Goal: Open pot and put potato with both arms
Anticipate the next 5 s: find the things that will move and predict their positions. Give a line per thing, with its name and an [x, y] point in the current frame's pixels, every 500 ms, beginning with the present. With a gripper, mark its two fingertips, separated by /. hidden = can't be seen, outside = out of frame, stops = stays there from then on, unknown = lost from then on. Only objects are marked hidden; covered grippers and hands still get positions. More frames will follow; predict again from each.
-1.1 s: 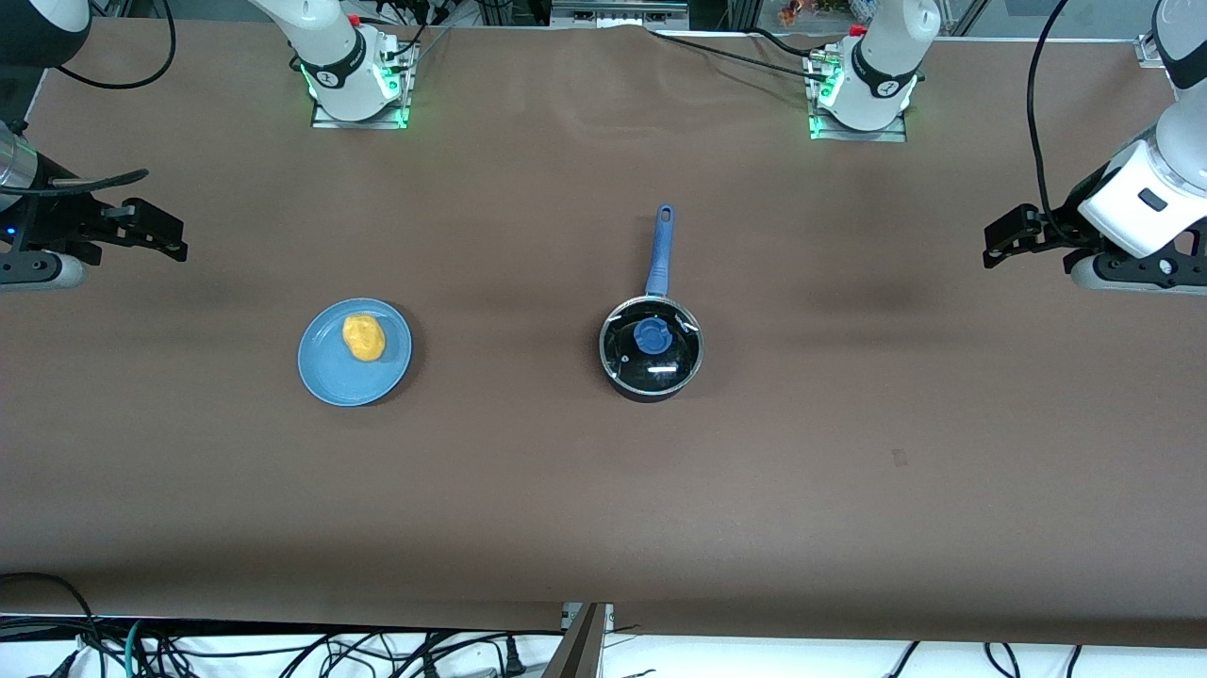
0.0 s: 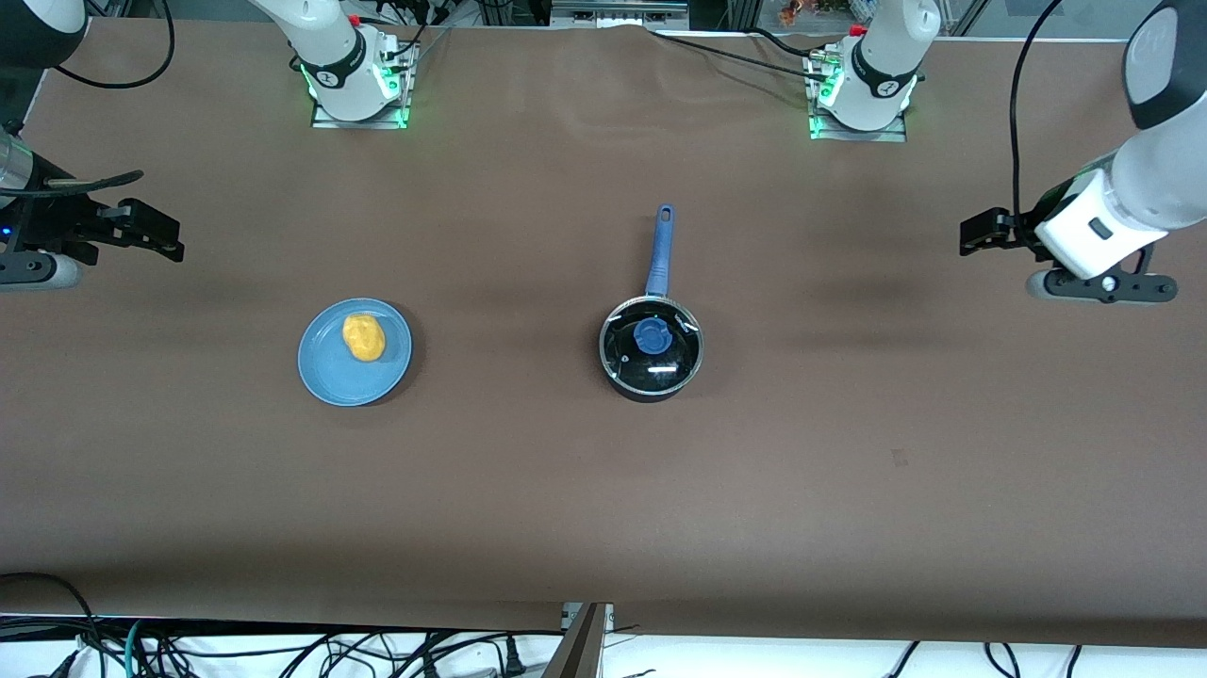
glass lid with blue knob: [651, 343] [651, 343] [651, 343] [651, 343] [651, 343] [651, 343] [655, 339] [707, 328] [836, 341] [887, 372] [872, 375]
robot's left gripper: [964, 248]/[1034, 253] [876, 273]/[938, 274] [712, 308]/[769, 289] [638, 341]/[689, 318] [628, 346]/[677, 324] [634, 346]/[675, 329] [631, 344]/[663, 331] [696, 310]/[734, 303] [859, 336]/[898, 342] [883, 368]/[917, 378] [862, 365]/[896, 375]
robot's right gripper: [101, 259]/[179, 256] [100, 259]/[178, 256] [100, 259]/[178, 256] [120, 278]/[195, 274] [208, 345]/[273, 339] [285, 370]/[341, 361] [311, 362]/[362, 353] [322, 354]/[372, 343] stops

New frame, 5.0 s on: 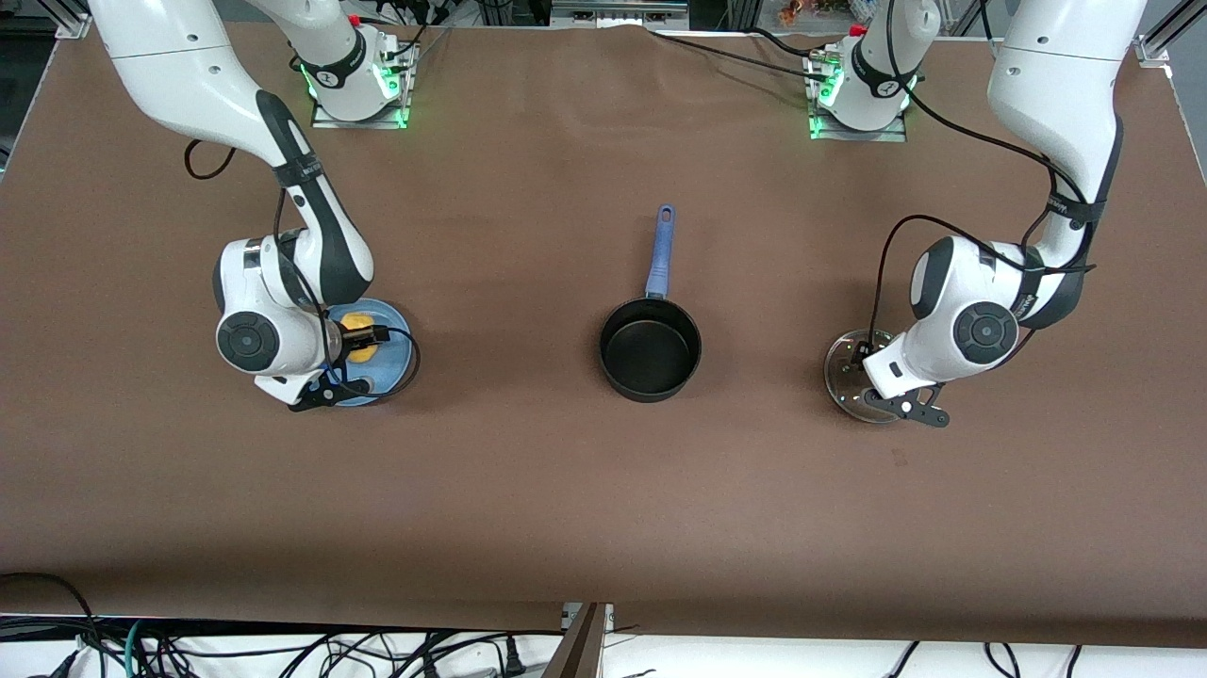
yellow potato: [358, 337] [358, 337] [362, 344] [485, 315] [622, 332] [643, 348] [641, 334] stops
robot's left gripper: [862, 365]/[896, 375] [884, 346]/[940, 363] [948, 262]/[1018, 279] [982, 289]/[1059, 303] [983, 234]/[1058, 241] [980, 234]/[1055, 241] [979, 234]/[1054, 241] [975, 233]/[1051, 241] stops
robot's right gripper: [330, 351]/[377, 339] [341, 345]/[372, 338] [345, 354]/[377, 346] [471, 317]/[507, 322] [609, 329]/[641, 342] [633, 346]/[664, 360] [619, 341]/[666, 361] [507, 338]/[565, 345] [341, 310]/[410, 314] [205, 251]/[280, 264] [103, 226]/[183, 231]

